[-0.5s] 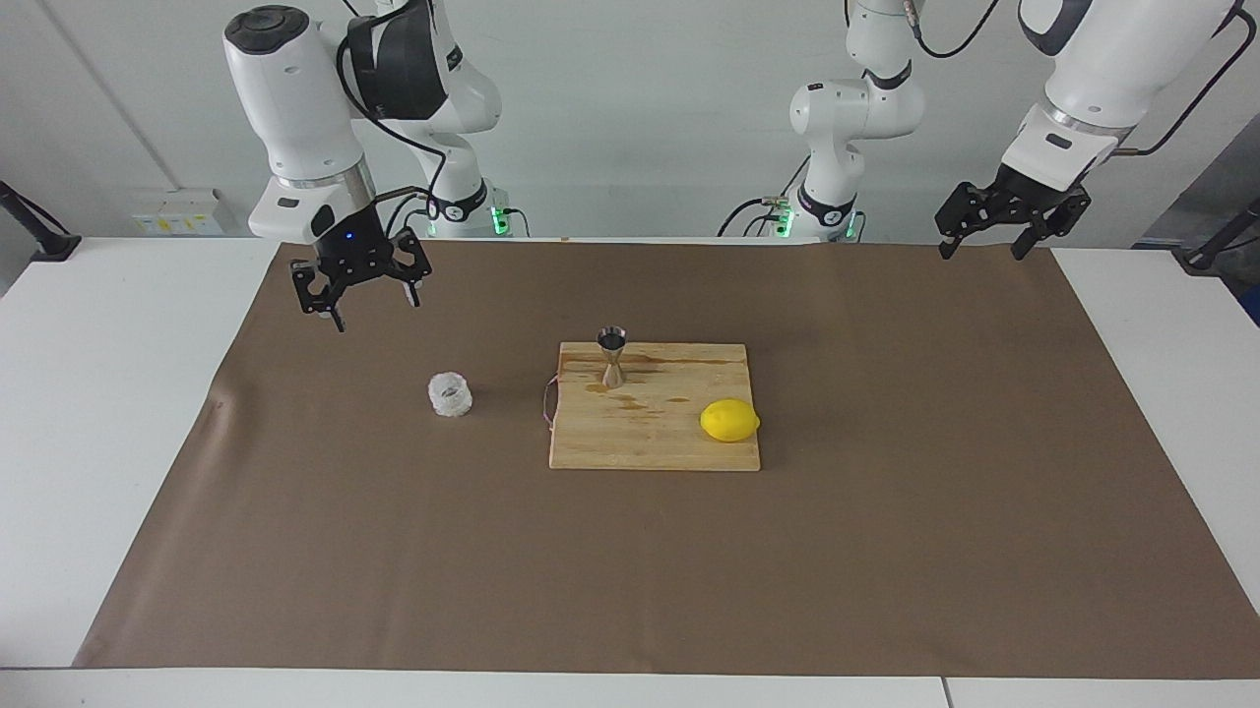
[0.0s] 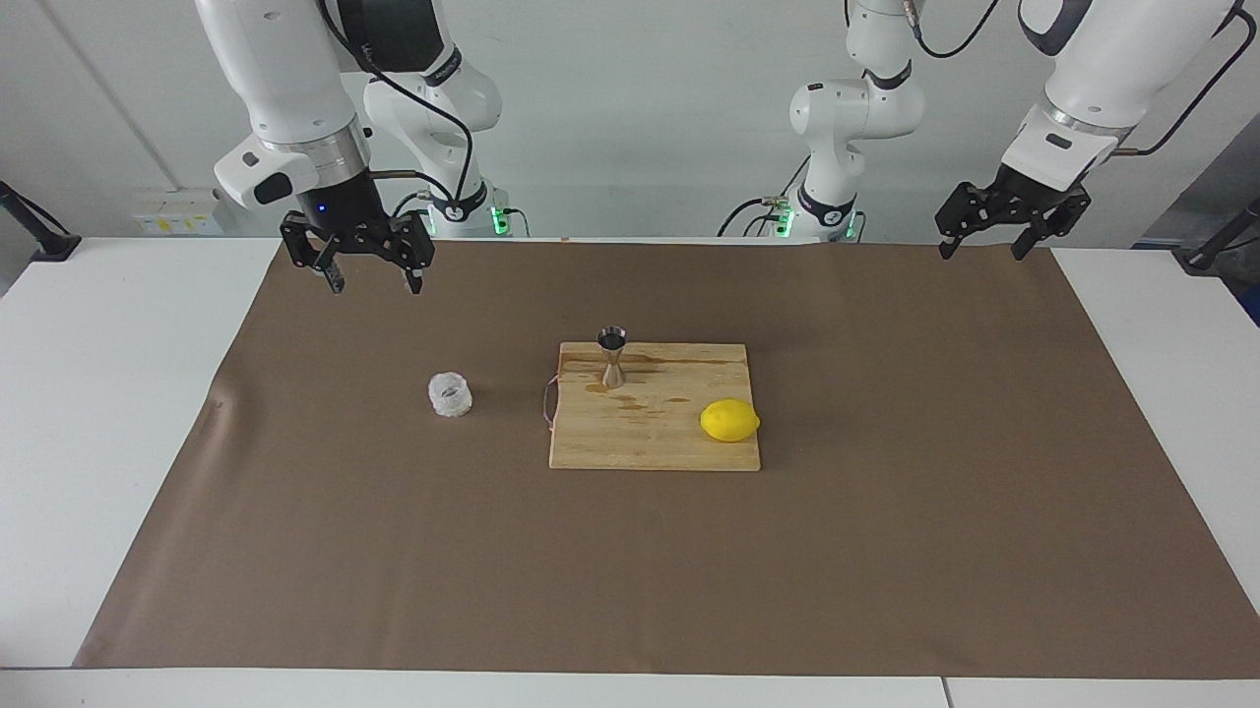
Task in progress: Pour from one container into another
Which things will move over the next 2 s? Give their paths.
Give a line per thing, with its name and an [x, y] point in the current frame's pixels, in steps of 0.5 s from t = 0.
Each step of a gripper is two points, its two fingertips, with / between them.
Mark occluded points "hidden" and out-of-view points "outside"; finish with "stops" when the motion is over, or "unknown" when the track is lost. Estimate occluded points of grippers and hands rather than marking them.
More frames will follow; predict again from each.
robot's right gripper: [343, 288]/[416, 288] [327, 250]/[396, 257] stops

